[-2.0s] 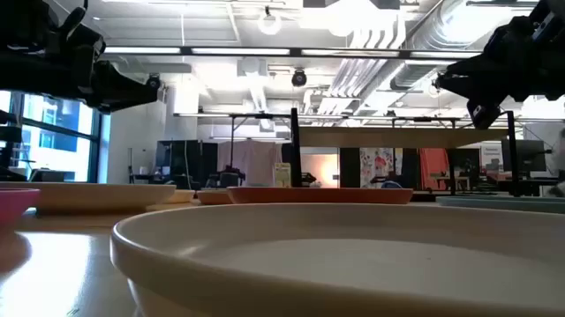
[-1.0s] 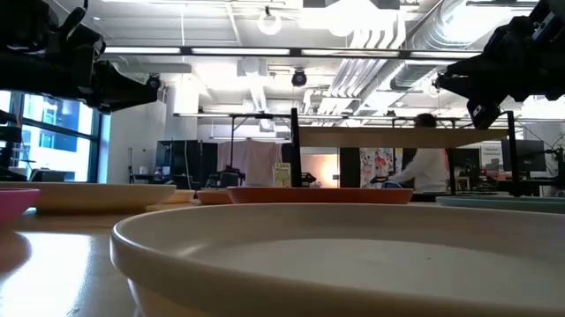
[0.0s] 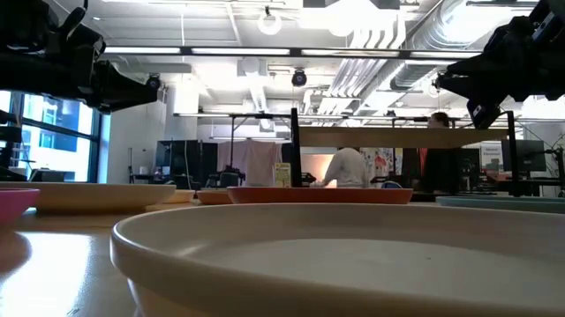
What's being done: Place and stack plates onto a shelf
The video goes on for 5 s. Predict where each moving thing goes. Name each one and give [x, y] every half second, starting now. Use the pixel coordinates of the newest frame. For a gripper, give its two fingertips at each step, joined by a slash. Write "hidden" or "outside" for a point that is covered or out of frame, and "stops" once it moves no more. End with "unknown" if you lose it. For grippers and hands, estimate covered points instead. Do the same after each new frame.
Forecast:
robot's left gripper: [157, 98]/[157, 94] [157, 98]/[157, 94] [157, 98]/[157, 94] [157, 100]/[157, 90] [156, 98]/[158, 89] [156, 96]/[158, 87] [156, 97]/[158, 87] [135, 15]/[132, 1] outside outside outside
robot's right gripper: [446, 74]/[440, 85] [446, 74]/[440, 85] [446, 74]/[440, 85] [446, 74]/[440, 85] [446, 74]/[440, 85] [445, 74]/[440, 85] [445, 74]/[439, 85] [448, 30]/[441, 42] outside outside outside

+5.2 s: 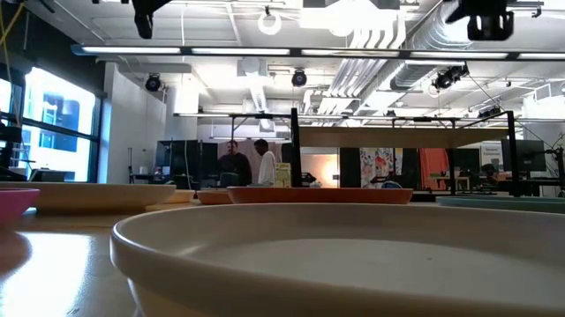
red-orange plate: [320, 195] [320, 195] [320, 195] [320, 195] [320, 195] [320, 195] [319, 194] [317, 190] [334, 134] [356, 82] [400, 73]
white plate: [353, 260] [353, 260] [353, 260] [353, 260] [353, 260] [353, 260] [351, 260] [346, 261] [340, 263] [334, 265] [334, 265]
robot's left gripper: outside [185, 33]/[184, 18] [181, 33]/[178, 17] [182, 42]/[178, 26] [182, 43]/[178, 27] [182, 43]/[178, 27] [182, 43]/[178, 27] [182, 43]/[178, 27] [181, 45]/[177, 29] [179, 49]/[175, 33] [180, 49]/[176, 33]
robot's right gripper: [446, 8]/[448, 23] [458, 68]/[465, 79] [473, 109]/[484, 116] [419, 143]/[433, 148] [403, 185]/[419, 188] [390, 205]/[406, 208] [393, 209]/[395, 210] [392, 190]/[392, 190] [408, 141]/[408, 141] [406, 82]/[406, 82] [447, 71]/[447, 71]

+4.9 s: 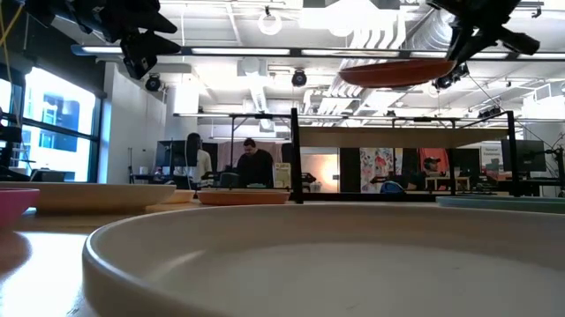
red-orange plate: [397, 73] [420, 76] [424, 98] [424, 113] [424, 119] stops
robot's left gripper: [180, 49]/[176, 33] [181, 51]/[178, 36] [182, 52]/[179, 38] [182, 52]/[179, 38] [182, 52]/[179, 38] [182, 52]/[179, 38] [182, 52]/[179, 38] [173, 55]/[171, 38] [123, 44]/[113, 19] [66, 80]/[49, 53] [11, 129]/outside
robot's right gripper: [444, 72]/[444, 72] [465, 73]/[465, 73] [467, 92]/[467, 92] [466, 108]/[466, 108] [466, 121]/[466, 121] [467, 122]/[475, 122] [463, 117]/[473, 118] [472, 101]/[483, 103] [464, 78]/[473, 84] [455, 64]/[464, 71] [426, 56]/[434, 65]

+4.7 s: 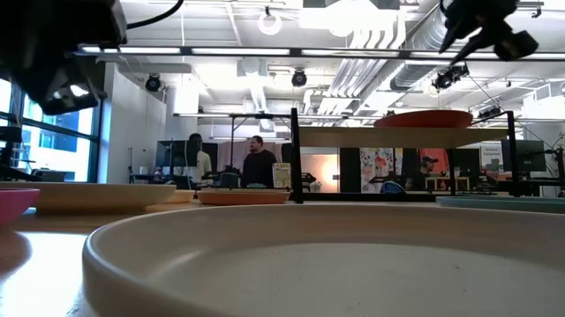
pink plate: [14, 206] [14, 206] [14, 206] [14, 206] [17, 205] [23, 209] [32, 195] [67, 150] [129, 111] [203, 81] [233, 92]
robot's left gripper: [32, 100]/[9, 73] [35, 144]/[8, 127] [26, 182]/outside [21, 207]/outside [10, 221]/outside outside [9, 189]/[8, 189] [71, 144]/[71, 144] [176, 87]/[176, 87] [211, 89]/[211, 88] [204, 114]/[204, 114]
robot's right gripper: [440, 55]/[448, 63] [421, 60]/[429, 68] [400, 69]/[408, 79] [395, 69]/[403, 79] [393, 68]/[401, 78] [392, 70]/[400, 79] [392, 69]/[400, 79] [389, 64]/[397, 74] [384, 45]/[392, 57] [340, 57]/[349, 69] [320, 85]/[329, 97]

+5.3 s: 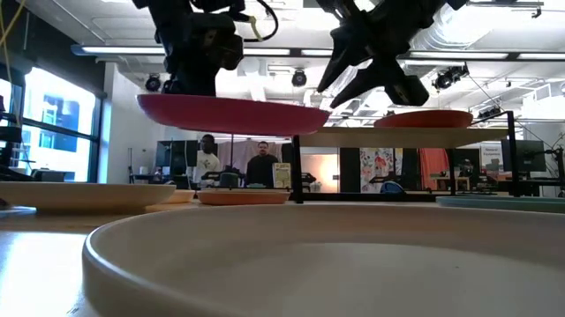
pink plate: [233, 114] [243, 108] [253, 107] [260, 109] [269, 108] [305, 93] [355, 73] [389, 76] [407, 90] [419, 107] [420, 111]
robot's left gripper: [213, 122]/[213, 122] [224, 117]/[225, 117] [225, 117]/[226, 116] [223, 116]/[226, 111] [226, 108]/[231, 99] [221, 66]/[224, 54] [219, 59]/[222, 49] [220, 73]/[223, 67] [218, 78]/[221, 73] stops
robot's right gripper: [320, 94]/[329, 105] [323, 109]/[333, 120] [328, 116]/[329, 117] [330, 117]/[330, 117] [335, 120]/[335, 120] [363, 103]/[363, 103] [405, 81]/[405, 81] [433, 79]/[433, 79] [457, 94]/[457, 94] [460, 106]/[460, 106] [462, 109]/[462, 109]

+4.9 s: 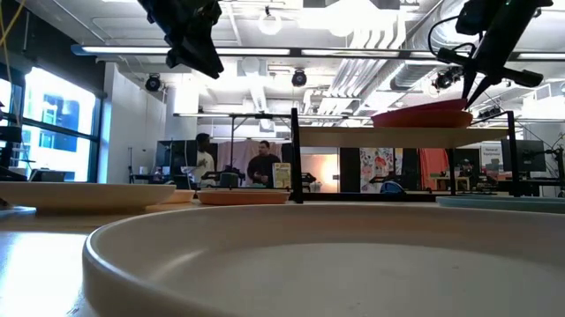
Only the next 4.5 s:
robot's left gripper: [218, 78]/[221, 73] [218, 78]/[221, 73] [218, 78]/[222, 73] [219, 77]/[223, 72] [218, 80]/[222, 75] [204, 88]/[208, 84] [183, 96]/[188, 92] [183, 96]/[187, 91] [180, 97]/[184, 92] [151, 95]/[153, 90]
robot's right gripper: [461, 109]/[461, 109] [463, 110]/[463, 110] [462, 109]/[462, 109] [462, 109]/[465, 110] [462, 107]/[471, 110] [445, 76]/[452, 82] [452, 44]/[457, 53] [471, 26]/[471, 39] [557, 55]/[547, 71] outside

